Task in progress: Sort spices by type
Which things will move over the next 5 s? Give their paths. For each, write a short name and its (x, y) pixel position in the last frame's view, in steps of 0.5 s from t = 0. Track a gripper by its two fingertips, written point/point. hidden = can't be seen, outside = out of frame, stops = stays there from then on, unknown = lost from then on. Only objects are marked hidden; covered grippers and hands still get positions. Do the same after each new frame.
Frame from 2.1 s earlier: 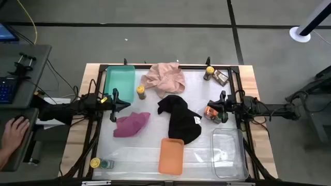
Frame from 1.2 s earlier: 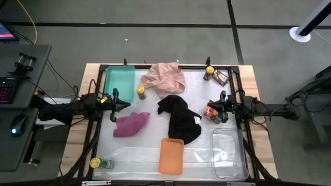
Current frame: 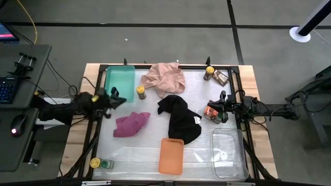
yellow-lidded spice jar: (141, 92) (141, 92) (141, 92) (141, 92) (142, 92) (142, 93) (143, 93) (143, 94) (143, 94) (130, 73) (118, 69)
robot's left gripper: (126, 100)/(126, 100) (146, 80)/(147, 81) (143, 80)/(144, 89) (141, 81)/(141, 90) (139, 86)/(138, 95) (142, 83)/(142, 93) (143, 85)/(142, 94) (144, 87)/(143, 96) (144, 89)/(143, 95) (126, 60)/(130, 65) (113, 67)/(118, 69)

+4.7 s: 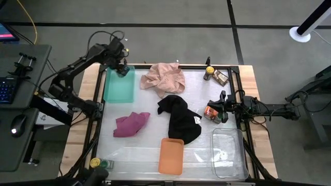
robot's left gripper: (117, 68)/(122, 71) (113, 66)/(119, 67) (113, 68)/(119, 68) (112, 70)/(120, 69) (114, 53)/(122, 52) (158, 66)/(158, 67) (142, 54)/(142, 54) (139, 56)/(139, 56) stops
robot's right gripper: (208, 104)/(208, 104) (208, 104)/(208, 104) (208, 104)/(208, 104) (208, 104)/(208, 104) (208, 104)/(208, 104) (208, 104)/(208, 104) (224, 75)/(224, 75) (207, 69)/(207, 69) (211, 69)/(211, 69) (211, 68)/(211, 68) (206, 72)/(206, 72)

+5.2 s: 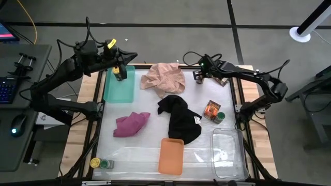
yellow-lidded dark spice jar: (201, 78) (190, 90) (187, 92) (184, 95) (184, 96) (184, 96) (176, 81) (142, 72) hidden hidden (123, 72)
robot's left gripper: (137, 54)/(137, 54) (141, 55)/(141, 55) (159, 60)/(160, 62) (177, 74)/(179, 83) (186, 85)/(187, 96) (186, 89)/(187, 99) (182, 84)/(183, 89) (132, 61)/(137, 64) (120, 68)/(126, 69) (119, 68)/(124, 68) (116, 68)/(126, 69)
robot's right gripper: (202, 74)/(202, 74) (190, 86)/(190, 86) (192, 79)/(192, 79) (216, 73)/(216, 73) (215, 75)/(215, 75) (212, 77)/(212, 77) (212, 76)/(212, 76) stops

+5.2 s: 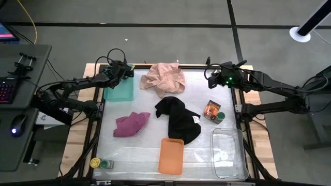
yellow-lidded spice jar: (98, 163) (98, 163) (98, 163) (98, 163) hidden (98, 163) hidden hidden hidden (123, 141) (126, 131)
purple cloth: (131, 125) (131, 125) (131, 125) (131, 125) (131, 125) (131, 125) (131, 125) (131, 125) (131, 125) (131, 125) (134, 117)
robot's left gripper: (116, 68)/(126, 68) (125, 55)/(135, 56) (156, 98)/(155, 105) (120, 151)/(118, 156) (95, 168)/(95, 169) (94, 163)/(94, 163) (94, 166)/(94, 166) (96, 161)/(96, 161) (104, 152)/(104, 152) (121, 139)/(121, 139) (131, 117)/(131, 117)
robot's right gripper: (212, 74)/(212, 74) (213, 74)/(213, 74) (208, 82)/(208, 82) (208, 79)/(208, 79) stops

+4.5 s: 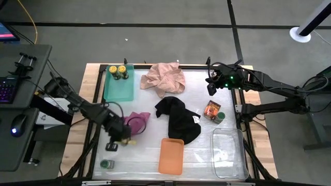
yellow-lidded spice jar: (123, 141) (126, 131) (130, 121) (132, 117) (131, 115) hidden hidden hidden (119, 77) stops
purple cloth: (131, 125) (134, 117) (137, 109) (138, 105) stops
robot's left gripper: (121, 139)/(121, 139) (131, 117)/(131, 117) (135, 113)/(135, 114) (132, 108)/(132, 119) (133, 107)/(133, 119) (132, 111)/(133, 122) (134, 113)/(135, 119) (134, 66)/(137, 72) (116, 75)/(121, 78) (114, 74)/(120, 75) (113, 75)/(122, 78)

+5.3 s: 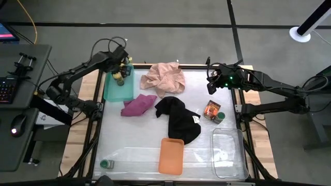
robot's left gripper: (114, 70)/(122, 71) (114, 73)/(115, 73) (131, 99)/(131, 99) (117, 153)/(117, 153) (106, 167)/(104, 173) (106, 158)/(103, 172) (108, 157)/(105, 170) (107, 158)/(106, 171) (108, 163)/(107, 169) (135, 126)/(135, 132) (168, 127)/(165, 133)

